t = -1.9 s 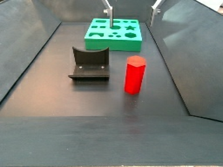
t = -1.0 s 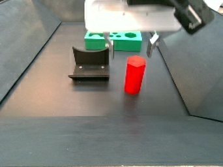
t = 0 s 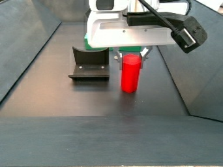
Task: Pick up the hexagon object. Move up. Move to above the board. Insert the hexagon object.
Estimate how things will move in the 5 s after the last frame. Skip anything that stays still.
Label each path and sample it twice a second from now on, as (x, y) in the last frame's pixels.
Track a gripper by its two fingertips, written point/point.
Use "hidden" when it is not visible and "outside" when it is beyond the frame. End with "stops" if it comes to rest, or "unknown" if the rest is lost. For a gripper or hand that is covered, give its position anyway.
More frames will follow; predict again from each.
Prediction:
red hexagonal prism: (131, 73) (131, 73) (131, 63) (130, 49) (128, 25) (129, 11) (128, 3) hidden hidden hidden hidden
gripper: (123, 68)/(137, 67) (124, 67)/(137, 66) (123, 60)/(137, 59) (122, 43)/(137, 43) (119, 17)/(136, 17) outside outside outside outside outside outside

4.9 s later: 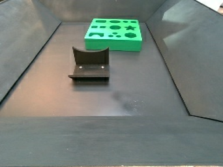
red hexagonal prism: hidden (128, 1) (130, 5) (130, 14) (131, 19) (132, 21) stops
gripper: outside outside outside (125, 8)/(135, 7) (126, 12)/(135, 12) (126, 16)/(136, 15) stops

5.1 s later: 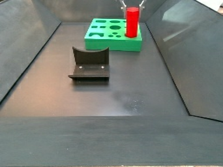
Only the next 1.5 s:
red hexagonal prism: (132, 23) (133, 22) (133, 23) (130, 28)
gripper: (127, 17)/(137, 17) (128, 17)/(137, 16) (128, 17)/(137, 17) (124, 21)/(133, 22)

